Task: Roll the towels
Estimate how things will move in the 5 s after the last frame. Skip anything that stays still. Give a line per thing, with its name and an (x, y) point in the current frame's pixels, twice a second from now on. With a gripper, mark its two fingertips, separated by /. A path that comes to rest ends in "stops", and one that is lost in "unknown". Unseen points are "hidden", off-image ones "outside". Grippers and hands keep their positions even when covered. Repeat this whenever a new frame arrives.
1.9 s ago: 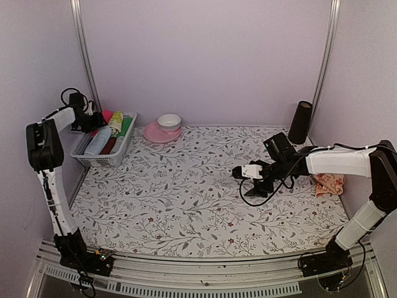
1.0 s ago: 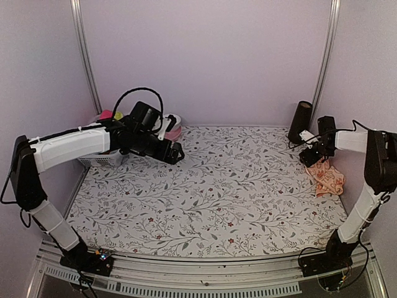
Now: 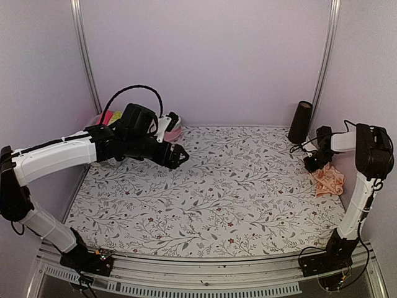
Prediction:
orange rabbit-print towel: (328, 179) (299, 173) (253, 176) (254, 178) (254, 178) (254, 178) (254, 178) (244, 178) (230, 178) (221, 176) (216, 176)
robot's left gripper: (168, 149)/(188, 158) (163, 144)/(183, 156) (189, 153)/(203, 174) (209, 180)/(217, 204) (216, 183)/(222, 199) (218, 183)/(222, 192) (219, 183)/(222, 189) (218, 186)/(218, 186) (198, 145)/(198, 145) (192, 147)/(192, 147) (187, 144)/(187, 144)
robot's right gripper: (308, 168)/(308, 167) (260, 160)/(260, 160) (236, 174)/(236, 174) (237, 178)/(237, 178) (237, 178)/(237, 178) (237, 179)/(237, 179) (237, 179)/(237, 179) (238, 184)/(237, 176) (246, 192)/(244, 173) (245, 200)/(242, 180) (245, 190)/(245, 189)

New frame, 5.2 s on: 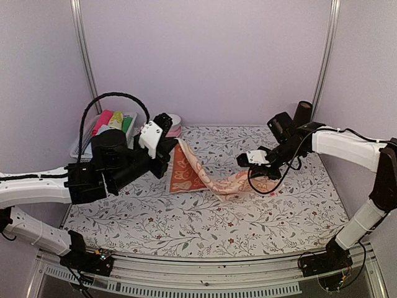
orange rabbit-print towel: (216, 177) (211, 186) (212, 185) (212, 185) (211, 185) (210, 186) (208, 184) (205, 181) (202, 181) (202, 184) (205, 193)
robot's left gripper: (177, 141)/(177, 141) (168, 147)/(168, 147) (163, 150)/(163, 150) (163, 152)/(163, 152) (162, 158)/(162, 158) (159, 159)/(160, 159) (156, 158)/(156, 158) (155, 159)/(156, 159) (156, 158)/(156, 158) (158, 160)/(158, 160) (154, 162)/(154, 162)
robot's right gripper: (248, 177)/(248, 177) (243, 182)/(243, 176) (237, 189)/(235, 175) (219, 221)/(216, 214) (214, 218)/(211, 209) (208, 213)/(207, 209) (211, 210)/(209, 202) (219, 209)/(217, 200) (226, 205)/(225, 201) (240, 198)/(240, 197) (254, 181)/(254, 179)

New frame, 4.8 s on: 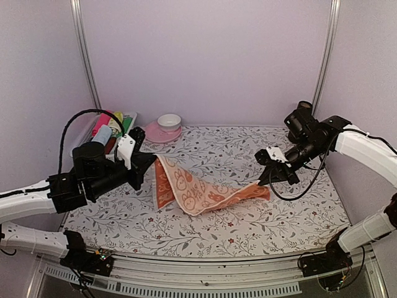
orange rabbit-print towel: (202, 189) (213, 202) (214, 203) (214, 204) (215, 205) (215, 205) (215, 205) (217, 196) (223, 175) (232, 172) (227, 194)
robot's left gripper: (156, 157)/(156, 157) (160, 186)/(160, 186) (164, 187)/(164, 187) (165, 186)/(165, 186) (166, 186)/(166, 186) (167, 187)/(167, 187) (167, 187)/(167, 187) (168, 187)/(168, 187) (163, 160)/(163, 160) (140, 153)/(140, 153) (169, 164)/(170, 165)
robot's right gripper: (259, 184)/(258, 183) (247, 182)/(247, 182) (246, 193)/(247, 189) (246, 189)/(246, 188) (251, 186)/(251, 184) (251, 186)/(252, 183) (250, 189)/(251, 187) (251, 190)/(251, 190) (281, 130)/(282, 129) (316, 126)/(316, 125) (281, 156)/(281, 156)

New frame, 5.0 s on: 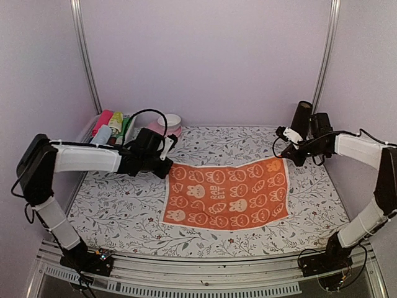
orange rabbit-print towel: (227, 195) (227, 179) (226, 179) (225, 181) (225, 185) (226, 188) stops
robot's left gripper: (168, 164)/(168, 164) (173, 154)/(173, 154) (169, 155)/(169, 155) (168, 158)/(168, 158) (166, 172)/(166, 172) (167, 184)/(168, 185) (168, 190)/(168, 190) (168, 196)/(168, 196) (162, 197)/(168, 206) (155, 179)/(169, 194) (169, 183)/(169, 183)
robot's right gripper: (282, 154)/(282, 154) (275, 148)/(276, 148) (279, 151)/(279, 151) (281, 157)/(281, 157) (287, 170)/(287, 169) (288, 179)/(288, 179) (289, 184)/(289, 184) (288, 188)/(288, 188) (290, 194)/(289, 187) (291, 179)/(291, 172) (275, 163)/(275, 163)

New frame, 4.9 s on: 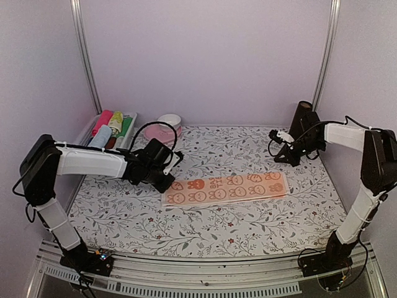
orange rabbit-print towel: (226, 189) (226, 189) (226, 189) (226, 189) (226, 189) (225, 189) (260, 179) (261, 176) (252, 176) (249, 176) (248, 176)
robot's left gripper: (168, 181)/(168, 181) (171, 187)/(171, 187) (168, 185)/(171, 187) (160, 179)/(170, 187) (158, 176)/(169, 185) (151, 173)/(163, 183) (151, 175)/(163, 184) (151, 177)/(163, 186) (153, 179)/(165, 189) stops
robot's right gripper: (276, 160)/(276, 160) (277, 175)/(277, 174) (277, 173)/(281, 168) (284, 179)/(291, 176) (280, 183)/(286, 181) (279, 183)/(280, 183) (308, 169)/(308, 169) (292, 164)/(292, 164) (265, 159)/(265, 159) (254, 158)/(254, 158) (247, 161)/(247, 161)

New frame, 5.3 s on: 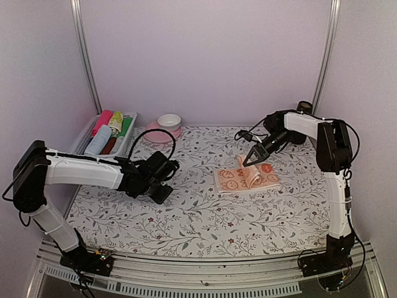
robot's left gripper: (156, 184)/(167, 193) (156, 183)/(168, 193) (157, 185)/(169, 195) (159, 188)/(171, 198) (190, 176)/(202, 183) (214, 172)/(223, 175) (218, 174)/(225, 175) (218, 176)/(225, 177) (219, 177)/(221, 177) (218, 174)/(218, 174) (214, 172)/(214, 172)
robot's right gripper: (244, 165)/(244, 165) (240, 169)/(240, 169) (232, 172)/(232, 172) (229, 170)/(230, 170) (235, 166)/(235, 166) (252, 160)/(254, 159) (254, 160)/(255, 158) (254, 160)/(255, 158) (254, 159)/(256, 158) (254, 159)/(256, 157) (256, 165)/(258, 163)

